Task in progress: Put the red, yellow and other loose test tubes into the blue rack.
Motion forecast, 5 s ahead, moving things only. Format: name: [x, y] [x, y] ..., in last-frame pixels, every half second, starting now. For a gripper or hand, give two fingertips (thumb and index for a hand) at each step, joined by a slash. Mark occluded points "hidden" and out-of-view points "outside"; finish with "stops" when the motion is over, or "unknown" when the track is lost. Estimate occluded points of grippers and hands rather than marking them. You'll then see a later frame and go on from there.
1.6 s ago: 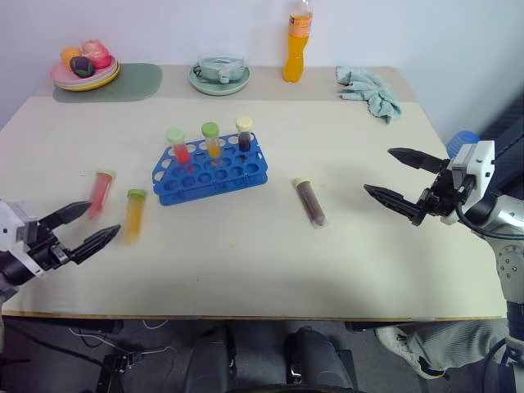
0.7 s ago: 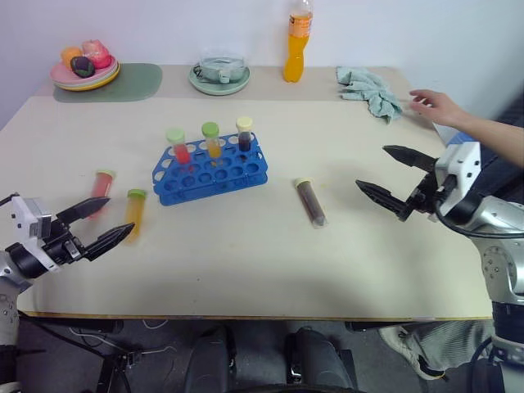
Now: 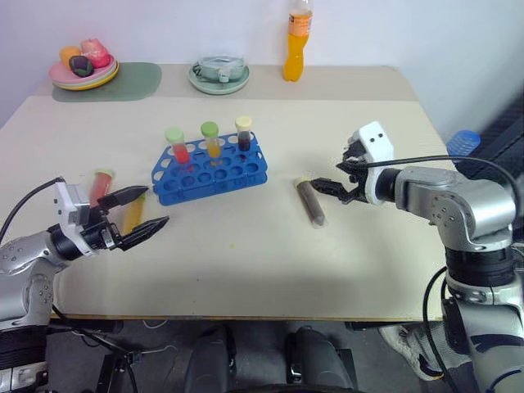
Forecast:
test tube with dark brown liquid: [310, 202] [310, 202] [309, 202] [310, 200] [287, 181] [260, 160] [243, 142] [239, 141] [238, 141] [254, 148] [309, 184]
test tube with yellow liquid: [132, 217] [131, 217] [131, 217] [128, 219] [126, 219] [125, 220] [124, 221] [121, 222] [121, 222] [123, 221] [129, 219]
test tube with red liquid: [98, 194] [98, 194] [97, 194] [93, 196] [91, 197] [90, 198] [88, 199] [85, 201] [85, 201] [86, 200] [93, 196]
left gripper: [149, 188]/[169, 217] [158, 190]/[177, 220] [166, 193]/[184, 223] [171, 194]/[188, 224] [159, 189]/[179, 215] [134, 182]/[161, 204] [108, 175]/[142, 192] [83, 185]/[124, 200] [78, 189]/[120, 204] [92, 186]/[131, 201] [126, 177]/[157, 195]
right gripper: [337, 165]/[310, 183] [329, 173]/[302, 188] [321, 180]/[294, 193] [316, 183]/[296, 193] [287, 165]/[272, 177] [261, 142]/[245, 152] [250, 124]/[230, 129] [245, 122]/[225, 126] [244, 123]/[225, 126] [258, 130]/[240, 138] [305, 169]/[290, 183]
human hand on the right: outside outside [468, 188]/[465, 181] [472, 148]/[469, 134] [455, 156]/[449, 140] [451, 158]/[444, 144] [449, 157]/[443, 143] [450, 152]/[442, 137] [448, 155]/[442, 138] [449, 155]/[443, 139] [454, 162]/[447, 146]

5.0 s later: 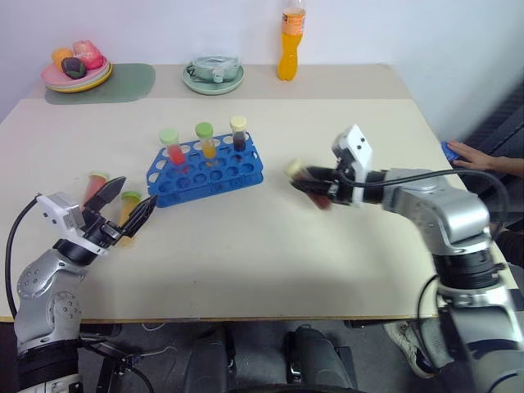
test tube with dark brown liquid: [309, 184] [321, 198] [331, 210] [330, 209] [332, 205] [332, 205] [328, 210] [252, 179] [231, 149] [239, 144] [237, 145]
test tube with red liquid: [93, 196] [92, 197] [92, 197] [93, 197] [92, 197] [92, 197] [92, 197] [92, 197] [89, 198] [85, 200] [84, 201]
light teal cloth: hidden hidden hidden hidden hidden hidden [475, 200] [481, 203] [483, 204] [485, 205] [489, 207]
left gripper: [126, 177]/[157, 195] [155, 203]/[173, 235] [182, 222]/[189, 265] [199, 214]/[205, 257] [205, 212]/[212, 255] [209, 214]/[215, 257] [209, 216]/[215, 259] [169, 188]/[187, 219] [137, 173]/[163, 199] [130, 169]/[161, 194] [130, 172]/[159, 198]
right gripper: [305, 169]/[290, 183] [316, 184]/[303, 197] [327, 194]/[314, 209] [335, 189]/[319, 212] [342, 196]/[324, 220] [336, 195]/[316, 220] [331, 201]/[320, 214] [259, 171]/[245, 188] [232, 140]/[218, 147] [243, 135]/[226, 140] [242, 137]/[225, 143]
human hand on the right: [454, 162]/[447, 146] [454, 160]/[447, 144] [454, 158]/[447, 143] [457, 164]/[451, 150] [470, 187]/[466, 179] [475, 202]/[468, 192] [486, 196]/[485, 191] [490, 196]/[489, 191] [495, 207]/[491, 189] [497, 205]/[494, 188] [498, 199]/[495, 188]

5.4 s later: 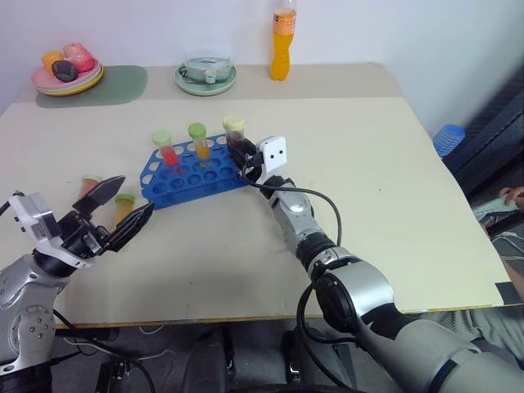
test tube with dark brown liquid: [237, 147] [239, 152] [240, 159] [245, 159] [246, 159] [248, 159] [250, 159] [249, 159] [252, 159] stops
test tube with yellow liquid: [123, 221] [122, 221] [121, 222] [126, 219] [128, 219] [129, 218] [127, 219] [140, 224] [166, 159] [197, 147] [225, 156]
test tube with red liquid: [87, 200] [86, 200] [85, 201] [91, 197] [93, 196] hidden hidden [96, 195] [98, 193] stops
light teal cloth: [494, 208] [491, 205] [487, 201] [490, 216] [505, 218] [507, 222] hidden hidden hidden hidden hidden
left gripper: [125, 177]/[154, 203] [113, 177]/[144, 196] [99, 177]/[133, 185] [106, 200]/[147, 198] [100, 199]/[139, 201] [108, 203]/[144, 204] [117, 206]/[142, 206] [135, 208]/[155, 210] [156, 141]/[179, 144] [187, 132]/[208, 135] [218, 142]/[236, 146]
right gripper: [242, 138]/[227, 143] [250, 140]/[229, 154] [259, 141]/[232, 168] [300, 156]/[284, 196] [292, 142]/[279, 188] [295, 141]/[282, 186] [298, 141]/[284, 185] [300, 141]/[285, 185] [308, 142]/[291, 184] [325, 140]/[304, 183] [341, 138]/[316, 182]
human hand on the right: [505, 202]/[500, 192] [503, 196]/[501, 189] [502, 188]/[501, 181] [508, 221]/[506, 215] [517, 210]/[512, 201] outside outside outside outside outside outside

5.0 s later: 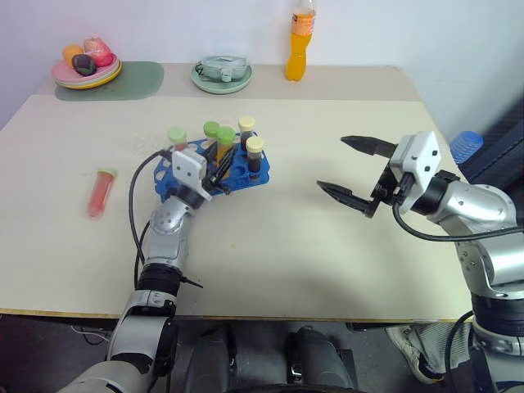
test tube with yellow liquid: [225, 156] [224, 164] [222, 167] stops
test tube with red liquid: [101, 193] [101, 193] [100, 193] [100, 193] [100, 193] [102, 193] [100, 193] [104, 195] [107, 187] [130, 136] [183, 147]
left gripper: [218, 142]/[236, 146] [214, 147]/[248, 159] [200, 136]/[236, 158] [134, 137]/[175, 153] [68, 153]/[112, 156] [60, 181]/[100, 180] [80, 181]/[115, 183] [94, 186]/[117, 187] [107, 175]/[121, 177] [121, 121]/[143, 122] [173, 132]/[196, 136]
right gripper: [341, 138]/[316, 182] [343, 140]/[319, 182] [341, 143]/[318, 185] [333, 153]/[314, 192] [320, 164]/[308, 202] [303, 166]/[293, 212] [303, 165]/[292, 211] [308, 169]/[294, 215] [309, 171]/[295, 216] [315, 177]/[297, 216] [324, 179]/[301, 216]

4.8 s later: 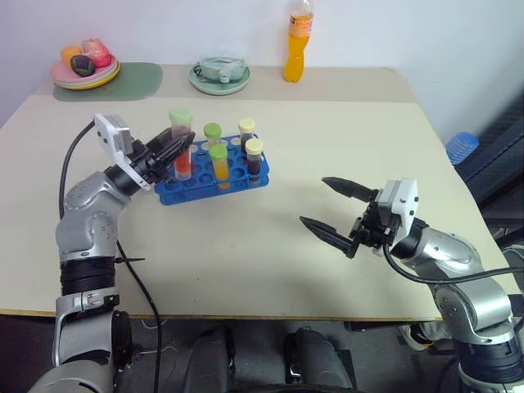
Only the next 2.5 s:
test tube with red liquid: [182, 144] [185, 151] [188, 157] [187, 162] [187, 169] [187, 173]
left gripper: [172, 129]/[195, 133] [175, 137]/[197, 141] [178, 145]/[199, 149] [176, 156]/[199, 165] [175, 169]/[199, 186] [172, 183]/[199, 202]
right gripper: [321, 179]/[300, 217] [329, 178]/[304, 214] [337, 176]/[308, 211] [342, 179]/[313, 214] [345, 184]/[319, 219] [352, 193]/[328, 226]

